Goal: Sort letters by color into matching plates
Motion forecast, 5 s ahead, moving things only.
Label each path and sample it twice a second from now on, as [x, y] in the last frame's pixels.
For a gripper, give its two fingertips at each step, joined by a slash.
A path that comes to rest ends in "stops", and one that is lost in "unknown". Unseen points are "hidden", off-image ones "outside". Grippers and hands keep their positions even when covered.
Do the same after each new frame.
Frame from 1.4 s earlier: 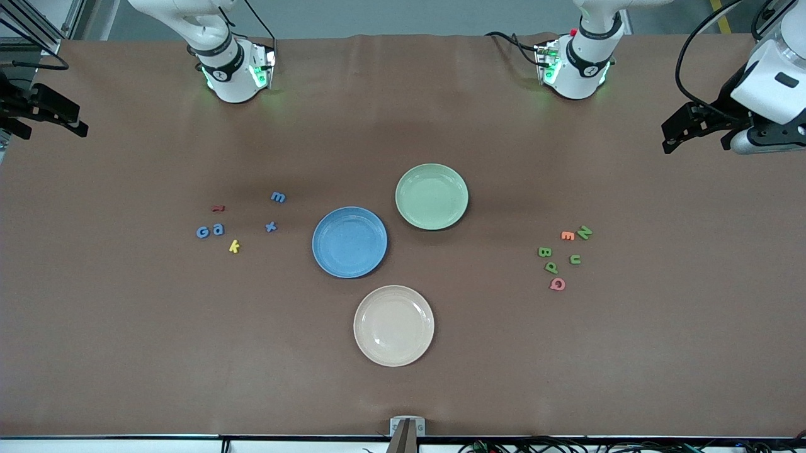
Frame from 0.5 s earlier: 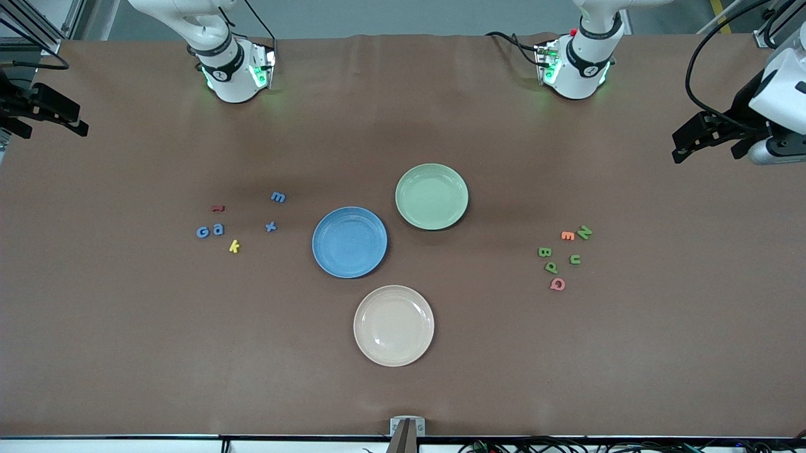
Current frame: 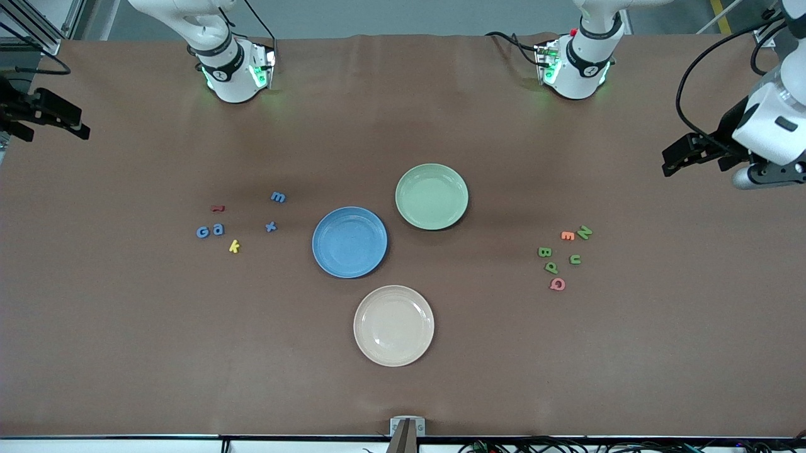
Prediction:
robot's left gripper: [667, 173]/[718, 168] [641, 203]/[687, 196] [613, 217]/[654, 211] [578, 226]/[614, 223] [555, 237]/[586, 237] [542, 243]/[569, 244] [539, 244]/[564, 245] [534, 248]/[557, 250] [536, 251]/[554, 252] stops
robot's right gripper: [35, 138]/[87, 135] [69, 184]/[113, 184] [109, 203]/[143, 204] [159, 219]/[179, 219] [189, 227]/[208, 227] [199, 233]/[217, 233] [204, 234]/[222, 234] [207, 234]/[225, 233] stops

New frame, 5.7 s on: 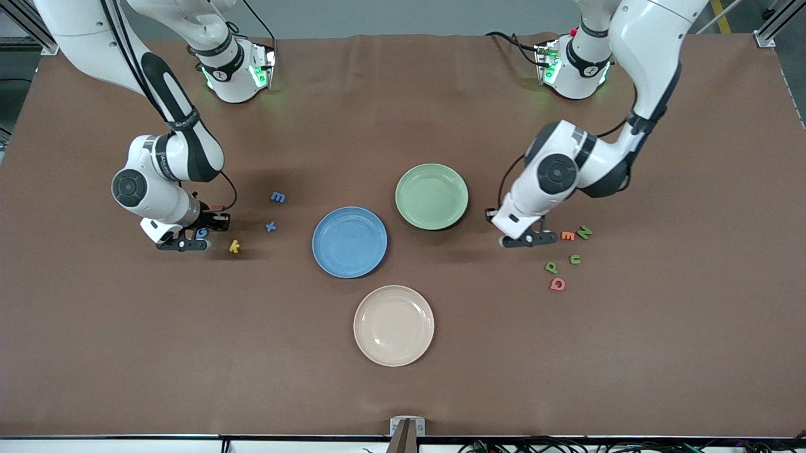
blue letter a: [219, 223] [269, 223] [333, 220] [351, 237] stops
robot's left gripper: [496, 222]/[509, 221] [456, 198]/[467, 195] [428, 192]/[447, 183] [446, 223]/[475, 208] [506, 259]/[535, 244] [536, 271]/[557, 250] [548, 274]/[561, 255] [546, 276]/[557, 259] stops
robot's right gripper: [216, 227]/[225, 227] [262, 223]/[271, 225] [324, 221]/[332, 224] [344, 235]/[352, 239] [340, 237]/[362, 248] [275, 243]/[307, 255] [207, 241]/[241, 249] [183, 240]/[215, 243] [174, 238]/[206, 238] [185, 232]/[214, 232] [190, 232]/[213, 232]

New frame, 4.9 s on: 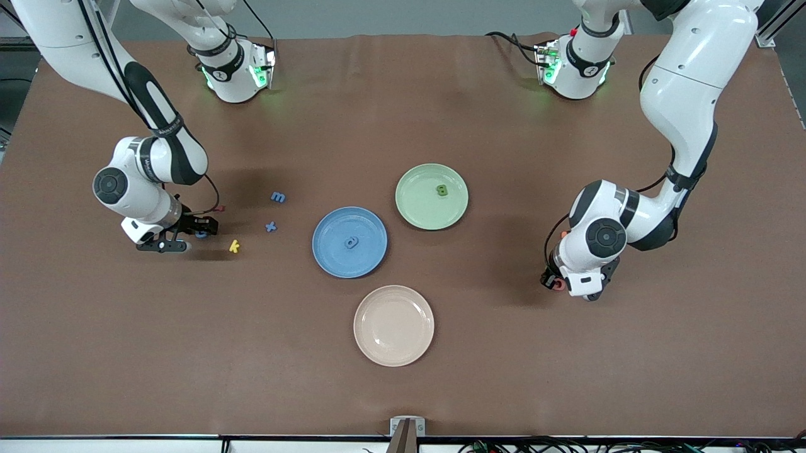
blue letter G: [201, 232] hidden hidden hidden hidden [336, 220] [340, 224] stops
robot's left gripper: [546, 277]/[554, 263] [547, 277]/[551, 268] [515, 267]/[520, 259] [470, 247]/[474, 239] [431, 219]/[436, 211] [419, 206]/[424, 198] [421, 221]/[434, 197] [456, 251]/[476, 225] [501, 271]/[529, 251] [552, 281]/[583, 269] [570, 275]/[594, 270]
robot's right gripper: [190, 232]/[213, 232] [194, 233]/[209, 233] [197, 234]/[208, 234] [228, 233]/[240, 235] [287, 224]/[298, 228] [325, 216]/[335, 222] [336, 218]/[346, 224] [334, 218]/[348, 226] [322, 218]/[349, 234] [292, 231]/[323, 239] [264, 229]/[296, 230]

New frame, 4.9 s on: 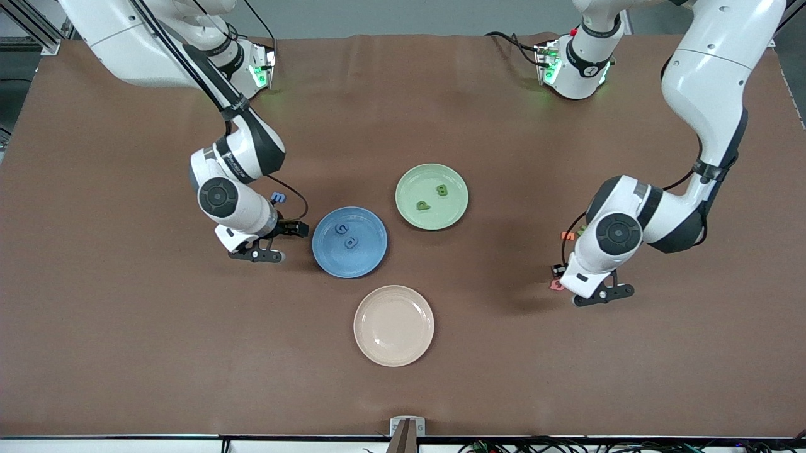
robot's left gripper: [563, 277]/[588, 271] [572, 270]/[594, 266] [569, 265]/[590, 261] [568, 261]/[588, 257] [569, 259]/[588, 255] [570, 258]/[588, 254] [570, 259]/[587, 256] [571, 261]/[582, 259] [571, 262]/[581, 260] [548, 258]/[558, 255] [517, 248]/[526, 244]
robot's right gripper: [270, 231]/[302, 234] [257, 225]/[289, 225] [255, 221]/[285, 227] [256, 225]/[280, 230] [259, 225]/[281, 230] [260, 225]/[282, 230] [263, 226]/[280, 230] [266, 227]/[276, 229] [264, 226]/[275, 228] [283, 231]/[294, 236] [333, 236]/[342, 243]

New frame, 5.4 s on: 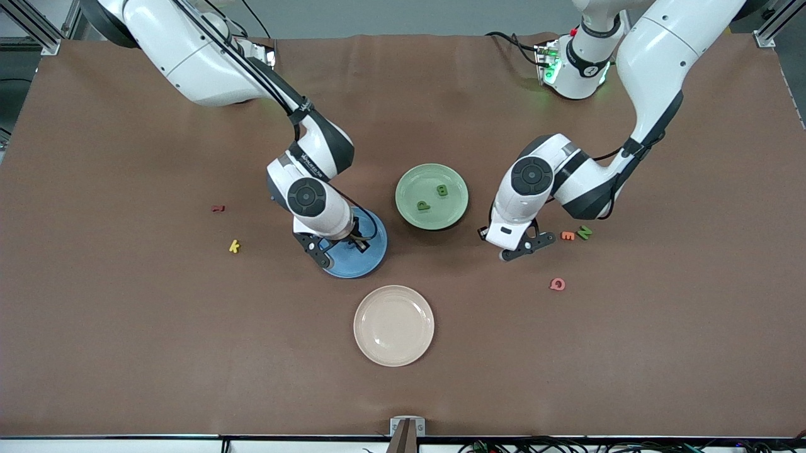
robot's left gripper: [495, 239]/[505, 235] [478, 231]/[487, 227] [466, 226]/[475, 222] [454, 220]/[462, 216] [444, 212]/[452, 207] [437, 214]/[455, 202] [472, 245]/[501, 226] [537, 259]/[571, 249] [582, 259]/[612, 244] [598, 247]/[622, 227] [584, 243]/[602, 222]
robot's right gripper: [354, 233]/[361, 241] [360, 226]/[370, 236] [348, 220]/[371, 242] [296, 222]/[326, 236] [266, 213]/[297, 221] [257, 206]/[287, 212] [261, 201]/[290, 206] [273, 196]/[297, 200] stops

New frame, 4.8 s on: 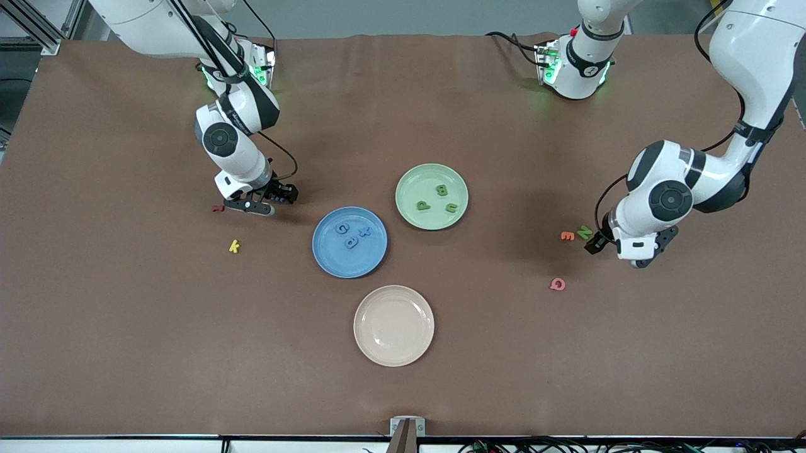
blue letter m: [278, 198] hidden hidden hidden hidden hidden [363, 254] stops
robot's left gripper: [592, 245]/[612, 223] [579, 241]/[596, 221] stops
robot's right gripper: [268, 196]/[291, 200] [272, 198]/[287, 201] [273, 198]/[285, 200] [270, 212]/[283, 215] [321, 221]/[334, 227] [350, 237]/[362, 243] [354, 247]/[366, 254] [352, 250]/[368, 260] [338, 250]/[366, 266] [294, 253]/[325, 266] [262, 248]/[296, 258]

